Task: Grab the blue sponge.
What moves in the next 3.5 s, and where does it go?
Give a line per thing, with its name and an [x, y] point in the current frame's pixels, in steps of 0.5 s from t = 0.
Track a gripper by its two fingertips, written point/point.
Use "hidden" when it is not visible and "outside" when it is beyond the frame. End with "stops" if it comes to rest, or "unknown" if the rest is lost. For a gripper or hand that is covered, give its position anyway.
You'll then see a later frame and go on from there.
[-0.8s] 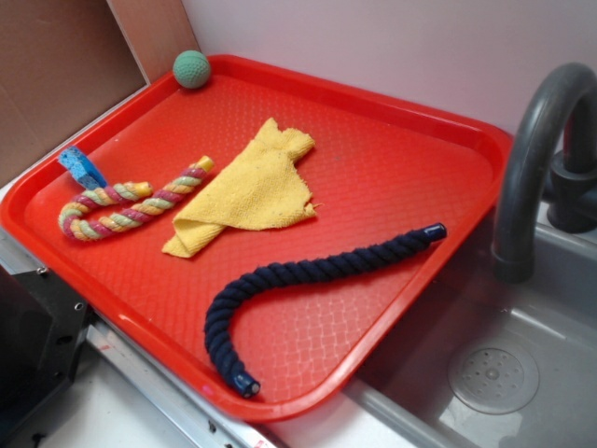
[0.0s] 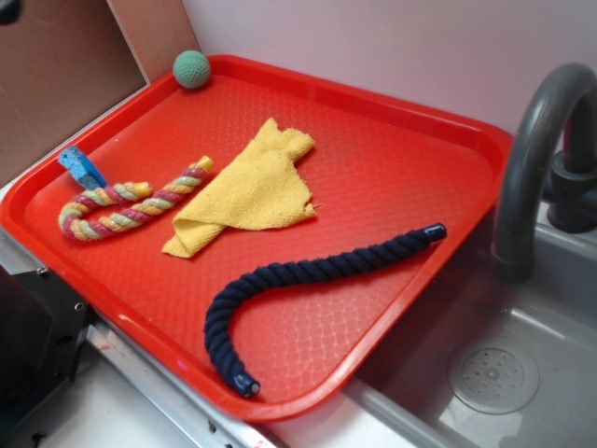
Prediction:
blue sponge: [83, 171] [83, 171] [83, 171] [83, 171] [90, 172] [92, 165] [65, 129] [56, 61]
robot's right gripper: outside/[2, 32] outside/[47, 68] [9, 137]/[74, 111] [26, 169]/[86, 144] [50, 187]/[108, 164] [66, 190]/[100, 174] [39, 141]/[72, 129] [49, 61]/[85, 50]

